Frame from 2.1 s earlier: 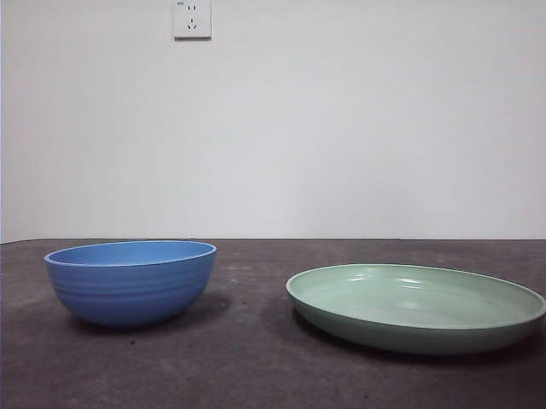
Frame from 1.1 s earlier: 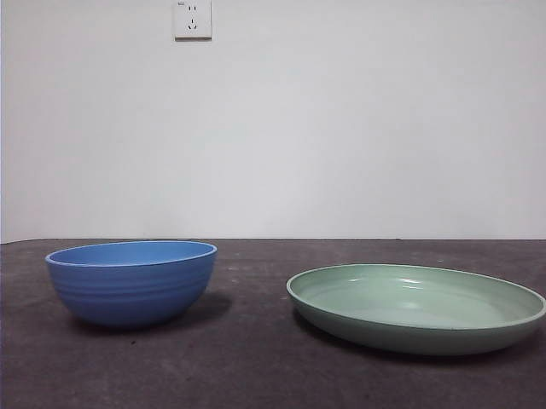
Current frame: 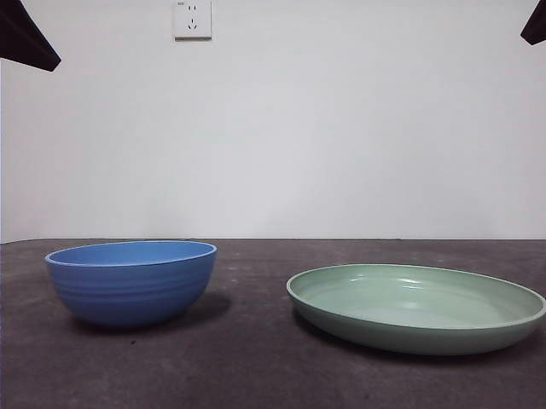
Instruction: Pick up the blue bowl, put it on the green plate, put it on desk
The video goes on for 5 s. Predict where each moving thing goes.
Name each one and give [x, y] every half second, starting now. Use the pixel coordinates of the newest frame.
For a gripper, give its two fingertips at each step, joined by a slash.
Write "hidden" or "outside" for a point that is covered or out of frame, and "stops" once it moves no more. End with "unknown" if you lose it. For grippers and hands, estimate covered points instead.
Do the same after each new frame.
blue bowl: [131, 284] [131, 284] [131, 284] [131, 284] [130, 284] [129, 284] [132, 258] [216, 197] [338, 219] [408, 266] [410, 275]
left gripper: [60, 60]/[53, 71] [88, 26]/[31, 99] [73, 73]/[12, 130] [71, 166]/[0, 201] [77, 232]/[18, 257] [78, 278]/[45, 298] [78, 258]/[68, 262] [165, 188]/[157, 191] [280, 206]/[271, 207] [345, 254]/[337, 253] [352, 230]/[322, 235]
right gripper: [521, 35]/[531, 44] [493, 8]/[544, 69] [489, 4]/[544, 70] [489, 4]/[544, 70] [490, 5]/[544, 71] [491, 6]/[544, 72] [493, 8]/[544, 73] outside outside outside outside

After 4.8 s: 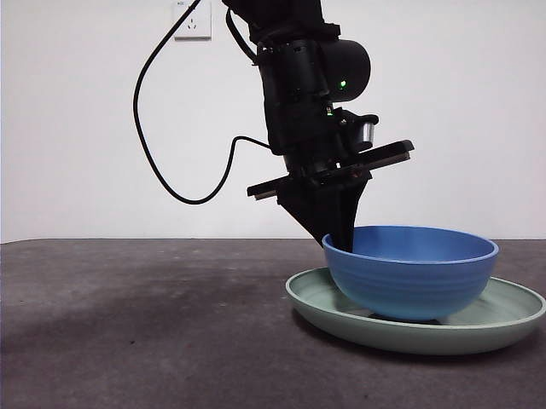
left gripper: [348, 262]/[340, 261] [357, 189]/[300, 204] outside outside outside outside outside outside outside outside outside
right gripper: outside outside outside outside outside outside outside outside [531, 244]/[544, 254] [505, 276]/[544, 288] [500, 302]/[531, 302]

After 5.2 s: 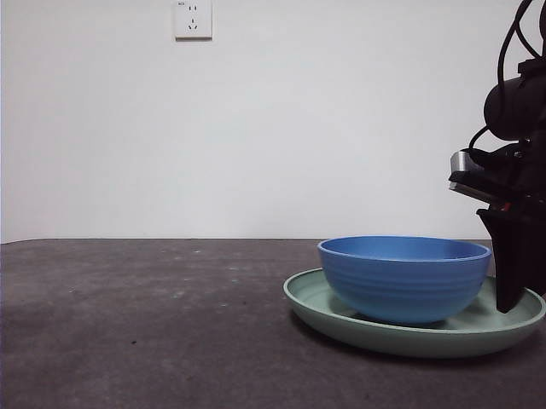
blue bowl: [404, 279] [344, 249] [253, 236] [227, 276] stops
green plate: [415, 311] [354, 282] [255, 267] [228, 308] stops
right gripper: [503, 312]/[522, 305] [442, 268]/[458, 262] [351, 259]/[366, 253] [331, 258]/[359, 263] [336, 167]/[393, 197] outside outside outside outside outside outside

